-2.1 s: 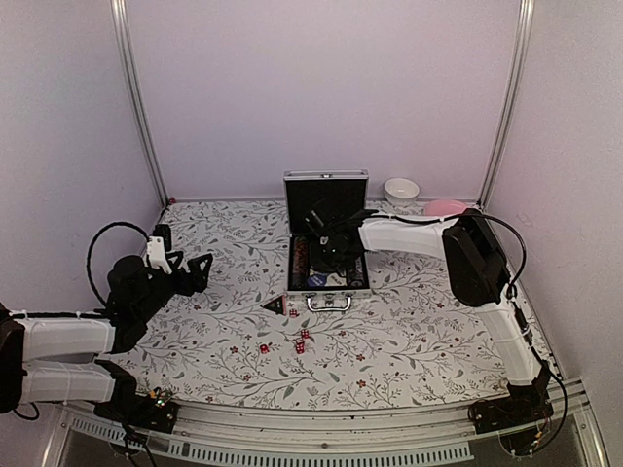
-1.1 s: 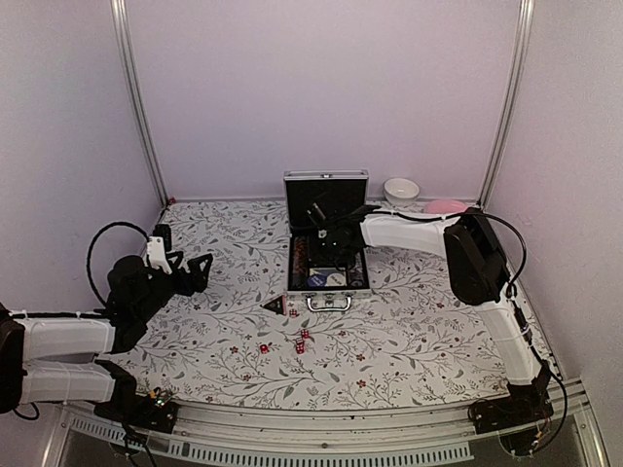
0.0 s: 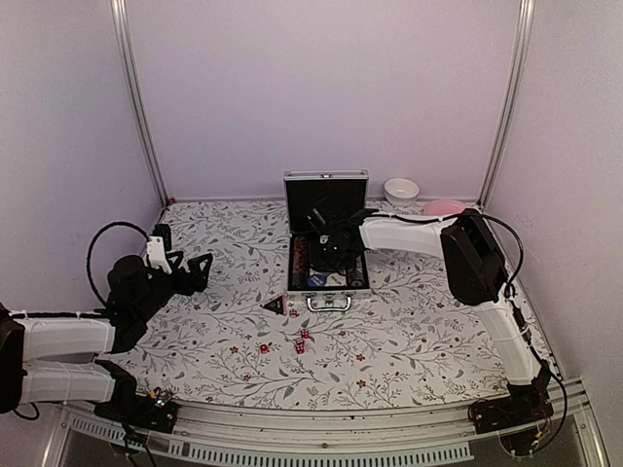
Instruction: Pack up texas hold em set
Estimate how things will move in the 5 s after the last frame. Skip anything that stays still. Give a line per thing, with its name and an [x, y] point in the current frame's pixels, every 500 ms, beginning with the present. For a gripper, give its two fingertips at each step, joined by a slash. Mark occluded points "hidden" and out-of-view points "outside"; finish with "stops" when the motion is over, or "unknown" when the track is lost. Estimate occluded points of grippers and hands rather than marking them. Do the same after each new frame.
robot's right gripper: [321, 264]/[323, 264] [318, 264]/[320, 264] [317, 264]/[319, 265] [318, 264]/[322, 264] [323, 262]/[329, 262] [315, 241]/[327, 240] [273, 309]/[287, 305] [256, 332]/[272, 328] [259, 346]/[275, 341] [258, 348]/[272, 343] [260, 346]/[269, 343]

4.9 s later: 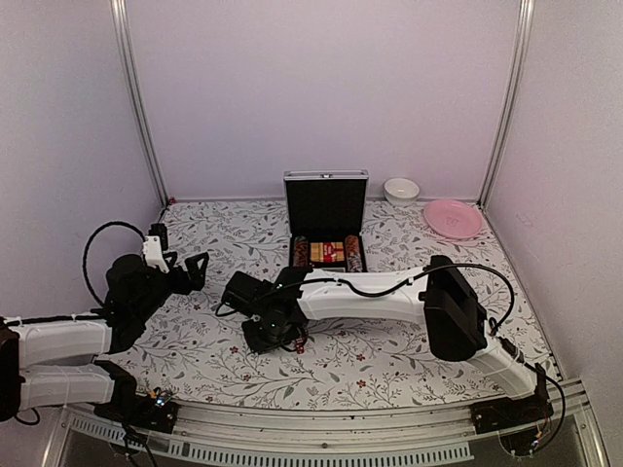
robot's right gripper: [259, 346]/[269, 343] [266, 346]/[272, 344] [271, 342]/[276, 340] [306, 272]/[310, 272] [321, 255]/[326, 255] [319, 258]/[324, 258] [319, 262]/[324, 262] [316, 261]/[324, 261] [315, 261]/[326, 261] stops

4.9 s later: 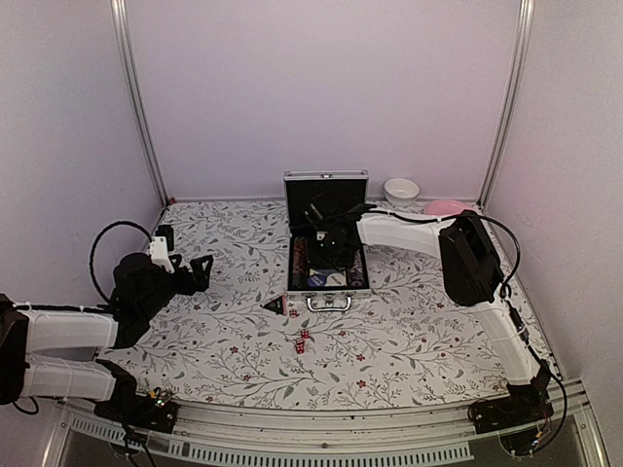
robot's left gripper: [181, 257]/[212, 258] [181, 257]/[212, 258] [181, 257]/[212, 258] [193, 253]/[219, 254] [241, 288]/[264, 298] [259, 294]/[278, 298] [266, 297]/[280, 296] [269, 291]/[281, 288] [274, 289]/[281, 287] [274, 288]/[278, 287] [272, 289]/[275, 288]
robot's right gripper: [310, 261]/[325, 262] [314, 260]/[322, 260] [317, 258]/[322, 259] [316, 240]/[321, 240] [303, 287]/[313, 288] [280, 287]/[296, 291] [268, 282]/[283, 288] stops

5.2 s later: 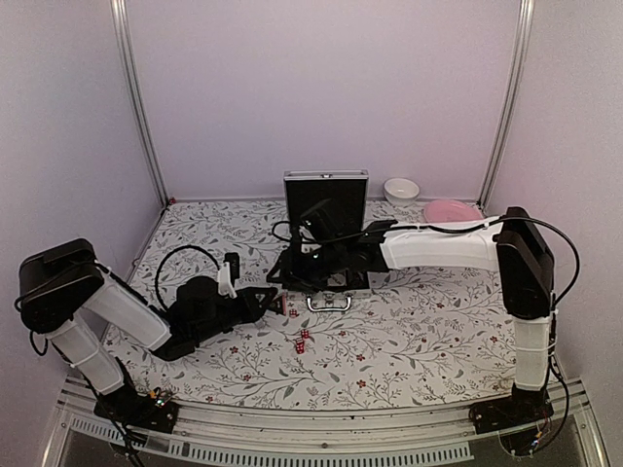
red die: hidden [311, 290] [343, 325] [345, 328] [345, 328] [345, 328] [345, 328] [345, 328] [345, 328] [345, 328] hidden
robot's left gripper: [271, 292]/[274, 291] [306, 290]/[309, 292] [341, 323]/[343, 327] [342, 326]/[346, 331] [333, 315]/[344, 333] [270, 257]/[284, 270] [248, 263]/[264, 275] [247, 261]/[263, 272] [247, 261]/[263, 272] [248, 263]/[264, 274] [237, 264]/[253, 273]
robot's right gripper: [269, 279]/[284, 286] [328, 272]/[343, 279] [363, 267]/[380, 273] [369, 271]/[386, 276] [369, 271]/[387, 273] [339, 302]/[355, 298] [337, 317]/[350, 312] [339, 324]/[349, 320] [341, 326]/[348, 323] [342, 324]/[346, 322] [331, 291]/[336, 290]

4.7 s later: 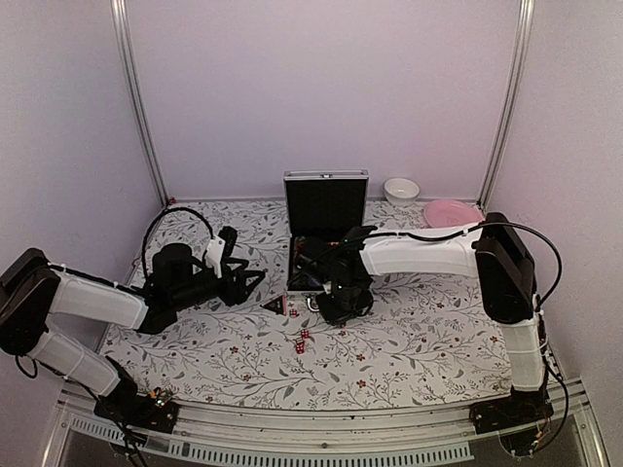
robot's left gripper: [247, 263]/[263, 274] [230, 260]/[247, 269] [224, 254]/[242, 262] [224, 255]/[242, 262] [224, 255]/[242, 263] [224, 255]/[242, 263] [225, 256]/[243, 264] [226, 258]/[244, 266] [226, 258]/[244, 266] [218, 252]/[237, 260] [216, 252]/[236, 259]
robot's right gripper: [339, 320]/[343, 318] [331, 274]/[336, 273] [323, 263]/[328, 262] [320, 261]/[325, 260] [318, 260]/[323, 259] [317, 257]/[323, 257] [319, 257]/[324, 257] [318, 258]/[324, 257] [315, 258]/[324, 257] [320, 251]/[334, 249] [288, 298]/[303, 296]

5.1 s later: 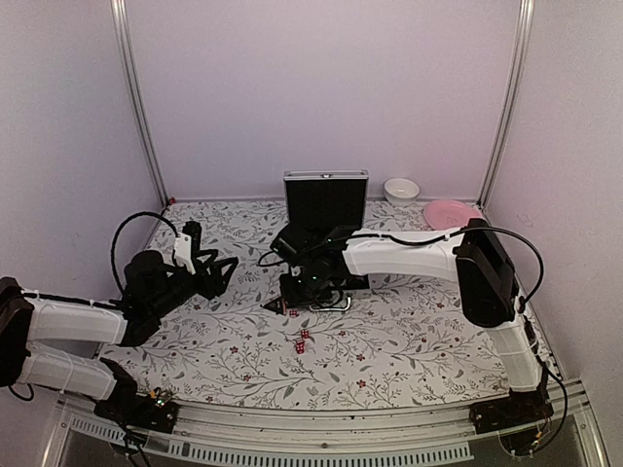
robot's right gripper: [287, 301]/[302, 300] [285, 305]/[298, 304] [290, 312]/[300, 311] [294, 311]/[304, 310] [293, 308]/[302, 307] [295, 310]/[302, 309] [296, 309]/[301, 308] [309, 259]/[314, 259] [334, 252]/[338, 252] [330, 261]/[334, 261] [328, 262]/[332, 261]

